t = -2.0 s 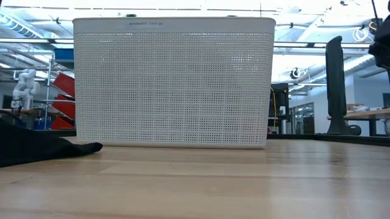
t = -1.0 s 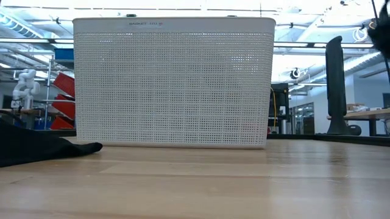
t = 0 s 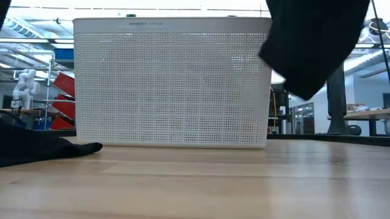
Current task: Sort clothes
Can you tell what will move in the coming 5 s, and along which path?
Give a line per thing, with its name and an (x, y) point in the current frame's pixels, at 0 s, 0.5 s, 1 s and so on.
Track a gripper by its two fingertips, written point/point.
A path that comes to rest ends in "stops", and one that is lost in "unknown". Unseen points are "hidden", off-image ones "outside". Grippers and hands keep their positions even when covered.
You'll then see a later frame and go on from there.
black garment: (314, 38) (315, 41) (316, 44) hidden hidden hidden (167, 17) (173, 32) hidden hidden hidden
right gripper: outside outside outside outside outside outside outside outside (173, 44)/(177, 44) (165, 58)/(178, 58) (160, 50)/(182, 50)

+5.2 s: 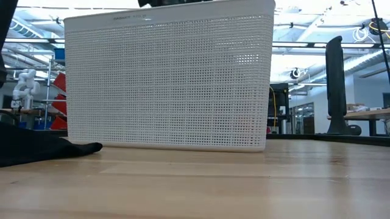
black garment: (32, 145) (32, 145) (32, 145) (32, 145) (32, 145) (32, 145) (32, 145) (32, 145) (39, 144) (44, 143) (46, 142)
right gripper: (160, 44)/(183, 44) (167, 13)/(191, 11) outside outside outside outside outside outside outside outside outside

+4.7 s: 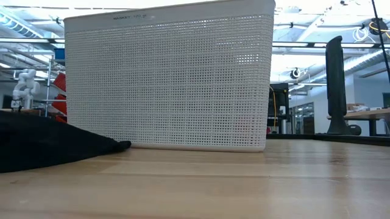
black garment: (46, 142) (46, 142) (46, 142) (46, 142) (46, 142) (50, 113) (79, 43) (127, 4) (162, 8) hidden hidden
left gripper: outside outside outside outside outside outside outside outside outside (169, 29)/(172, 29) (169, 50)/(173, 50)

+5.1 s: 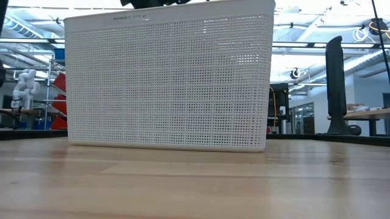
white perforated basket: (171, 77) (171, 77) (171, 77) (171, 77) (171, 77) (171, 77) (171, 77) (176, 78) (188, 82) (201, 86) (200, 90)
left gripper: (169, 55)/(173, 55) (161, 61)/(184, 59) (160, 40)/(185, 38) (156, 22)/(181, 20) (143, 32)/(165, 29) (131, 41)/(149, 39) (131, 49)/(143, 47) (132, 56)/(141, 55) (136, 63)/(143, 62) (140, 70)/(145, 69) (140, 74)/(145, 72)

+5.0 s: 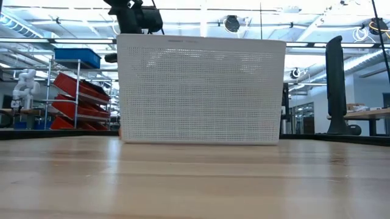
left gripper: (140, 74)/(145, 72) (139, 74)/(149, 72) (138, 61)/(155, 58) (140, 35)/(151, 29) outside outside outside outside outside (92, 23)/(80, 6) (95, 41)/(83, 26)
right gripper: outside outside outside outside outside outside outside outside (301, 26)/(300, 33) (303, 29)/(302, 35) (304, 40)/(302, 47)

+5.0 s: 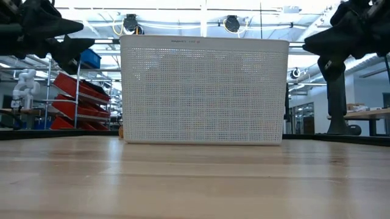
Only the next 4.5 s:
right gripper: (304, 40)/(302, 47) (317, 53)/(314, 59) (323, 41)/(320, 47) (328, 42)/(325, 47) (343, 35)/(336, 42) (347, 33)/(339, 41) (362, 24)/(356, 37) (361, 26)/(355, 39) stops

